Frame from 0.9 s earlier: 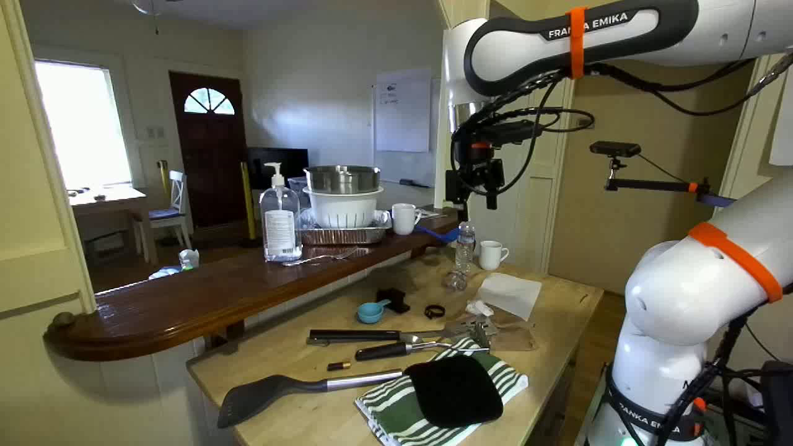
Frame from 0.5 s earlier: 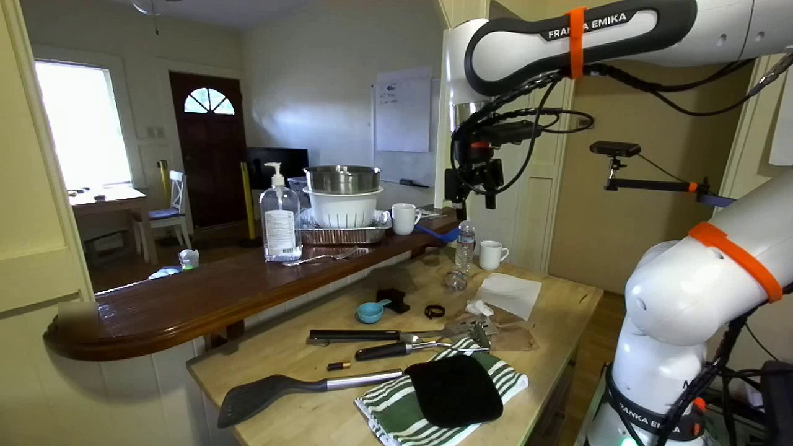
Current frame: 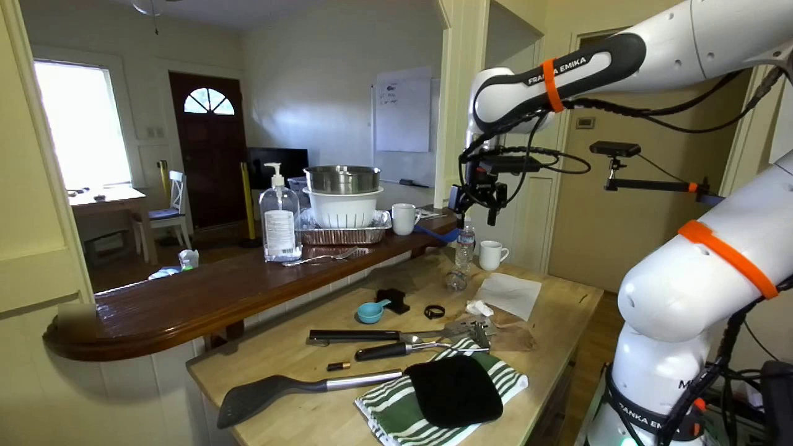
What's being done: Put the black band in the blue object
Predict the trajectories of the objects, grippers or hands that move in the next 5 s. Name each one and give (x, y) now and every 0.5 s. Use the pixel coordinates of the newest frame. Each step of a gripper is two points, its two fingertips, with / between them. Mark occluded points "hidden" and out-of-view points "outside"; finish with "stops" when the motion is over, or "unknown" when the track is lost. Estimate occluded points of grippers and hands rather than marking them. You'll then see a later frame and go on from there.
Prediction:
black band: (435, 311) (435, 311) (435, 311) (435, 311) (435, 311) (435, 311) (435, 311) (434, 310) (428, 305) (432, 279) (453, 241)
gripper: (490, 225)/(462, 229) (487, 244)/(459, 247) (479, 247)/(451, 249) (465, 271)/(438, 270) (459, 286)/(432, 284) (457, 292)/(430, 291) (453, 307)/(433, 307) (447, 313)/(438, 313) (437, 309)/(436, 309) (435, 285)/(434, 285) (462, 244)/(462, 243)

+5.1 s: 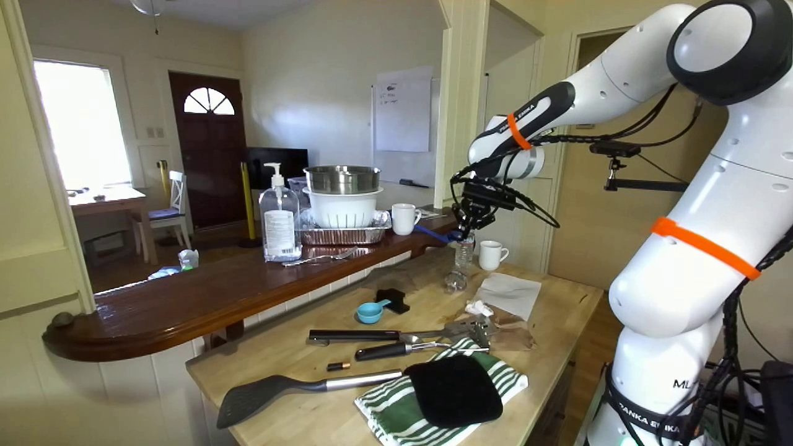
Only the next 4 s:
black band: (456, 235) (455, 237) (463, 219) (457, 214) (449, 220) (446, 228) stops
gripper: (464, 239)/(464, 239) (464, 242)/(463, 242) (469, 223)/(469, 223) (465, 218)/(465, 218) (455, 224)/(455, 224) (455, 228)/(449, 227) (461, 226)/(442, 222) (456, 207)/(431, 202) (477, 198)/(448, 201)

